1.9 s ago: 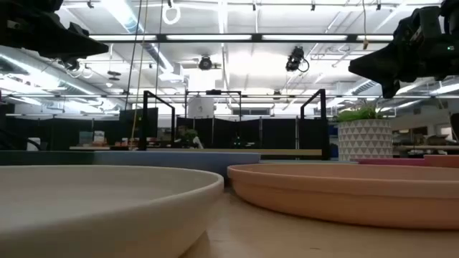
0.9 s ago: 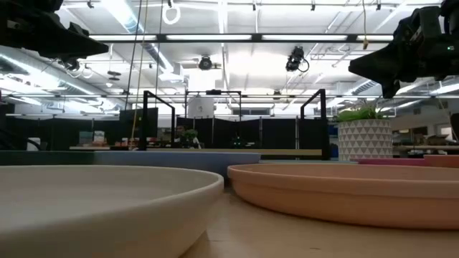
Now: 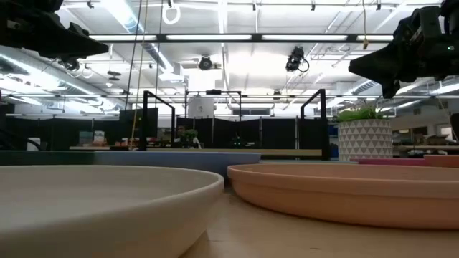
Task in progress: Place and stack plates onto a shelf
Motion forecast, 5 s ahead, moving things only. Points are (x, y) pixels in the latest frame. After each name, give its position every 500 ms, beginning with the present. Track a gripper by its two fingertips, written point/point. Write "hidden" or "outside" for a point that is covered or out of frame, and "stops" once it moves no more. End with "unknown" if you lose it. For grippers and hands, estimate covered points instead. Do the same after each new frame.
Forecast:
pale green plate: (300, 169) (300, 169) (300, 169) (300, 169) (300, 169) (300, 169) (299, 168) (295, 163) (292, 163) (289, 167) (289, 167)
robot's left gripper: (107, 48)/(100, 46) (109, 35)/(103, 28) (111, 13)/(105, 3) outside outside outside outside outside stops
robot's right gripper: (349, 65)/(348, 69) (349, 65)/(348, 69) (350, 48)/(348, 54) (338, 62)/(336, 66) (326, 93)/(320, 95) (335, 143)/(324, 138) (347, 176)/(333, 169) (340, 176)/(339, 175) (309, 125)/(308, 125) (337, 155)/(322, 151) (335, 169)/(326, 166)

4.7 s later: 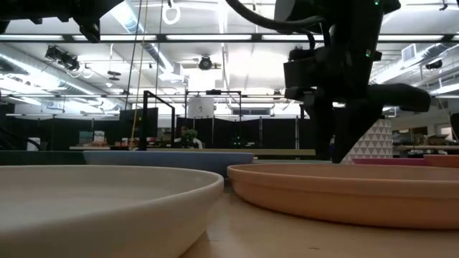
pale green plate: (288, 168) (289, 166) (290, 164) (278, 149) (269, 137) (272, 140) (275, 143) (273, 144) (271, 145) (274, 144) (275, 144)
robot's right gripper: (335, 163)/(321, 157) (333, 170)/(328, 168) (333, 160)/(332, 160) (316, 132)/(315, 132) (293, 134)/(292, 134) (284, 139)/(283, 138) (286, 141)/(285, 141) (283, 141)/(283, 141) (281, 141)/(280, 140) (288, 141)/(286, 141) (290, 136)/(288, 134)

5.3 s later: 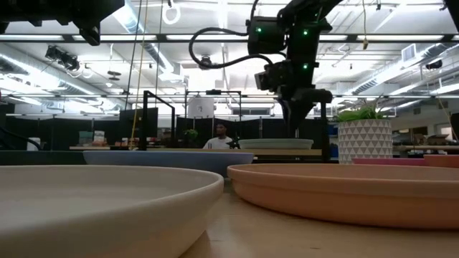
pink plate: (412, 167) (412, 167) (412, 167) (412, 167) (412, 167) (412, 167) (408, 166) (361, 147) (303, 122) (263, 105) (258, 104)
robot's left gripper: (123, 1)/outside (123, 2)/outside (123, 2)/outside (123, 6)/outside (124, 7)/outside (124, 6)/outside (124, 6)/outside (124, 6)/outside (124, 4)/outside (142, 21)/(136, 19) (177, 59)/(171, 67)
robot's right gripper: (289, 133)/(287, 131) (286, 140)/(284, 138) (278, 131)/(275, 129) (273, 120)/(266, 119) (320, 122)/(302, 119) (391, 159)/(383, 154) (403, 173)/(399, 170) (392, 160)/(391, 159) (342, 113)/(341, 113) (300, 96)/(299, 96) (297, 90)/(296, 90)

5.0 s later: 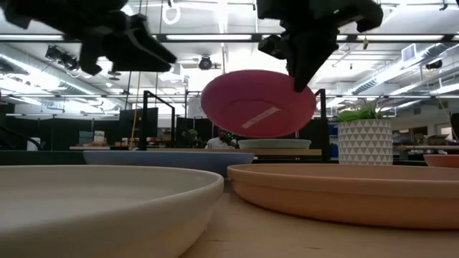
pink plate: (258, 104) (250, 91) (241, 85) (229, 82) (205, 92) (191, 111) (197, 126) (199, 134) (200, 142) stops
robot's left gripper: (177, 59)/(171, 67) (206, 70)/(199, 83) (207, 83)/(203, 90) (204, 86)/(202, 90) (202, 88)/(202, 92) (203, 101)/(204, 103) (208, 126)/(208, 130) (208, 130)/(208, 136) (208, 127)/(208, 139) (204, 102)/(200, 109) (128, 102)/(100, 97)
robot's right gripper: (297, 90)/(296, 90) (289, 75)/(288, 76) (286, 60)/(284, 61) (276, 59)/(270, 61) (270, 25)/(267, 24) (294, 19)/(290, 19) (297, 13)/(293, 14) (298, 13)/(294, 14) (298, 11)/(295, 13) (306, 37)/(301, 37) (314, 89)/(305, 84)

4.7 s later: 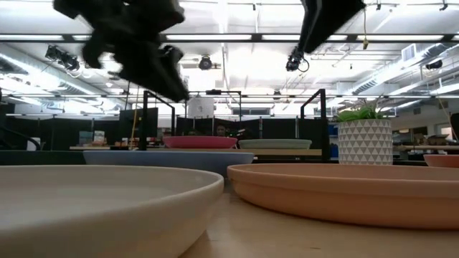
blue plate: (169, 166) (169, 166) (169, 166) (169, 151) (194, 118) (212, 97) (201, 123) (202, 138) stops
robot's left gripper: (187, 99)/(177, 100) (109, 99)/(76, 99) (111, 150)/(81, 163) (114, 166)/(110, 168) (169, 104)/(168, 104) (191, 106)/(191, 107) (186, 129)/(186, 129) (192, 126)/(187, 131) (163, 118)/(160, 118) (98, 119)/(98, 119) (64, 140)/(66, 146)
robot's right gripper: (309, 55)/(303, 53) (303, 87)/(293, 81) (290, 87)/(281, 82) (295, 89)/(286, 84) (321, 72)/(313, 70) (322, 63)/(315, 61) (325, 59)/(319, 59) (325, 59)/(320, 59) (318, 57)/(314, 55) (304, 69)/(299, 64) (274, 72)/(270, 67)

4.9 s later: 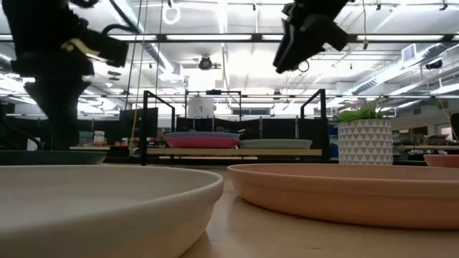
dark green plate: (39, 160) (39, 160) (39, 160) (39, 160) (39, 160) (41, 160) (47, 161) (68, 153) (132, 123) (197, 101) (208, 115)
robot's left gripper: (67, 136)/(69, 141) (57, 144)/(60, 149) (41, 149)/(45, 153) (45, 148)/(51, 152) (46, 148)/(53, 152) (51, 149)/(56, 154) (54, 158)/(54, 164) (48, 162)/(47, 163) (119, 100)/(118, 100) (185, 99)/(184, 99) (193, 115)/(193, 115)
robot's right gripper: (279, 72)/(276, 66) (258, 73)/(255, 69) (236, 65)/(233, 60) (227, 59)/(224, 55) (226, 60)/(223, 57) (236, 71)/(233, 69) (256, 80)/(251, 78) (277, 81)/(273, 78) (299, 79)/(295, 78) (320, 86)/(315, 84) (335, 81)/(331, 83)

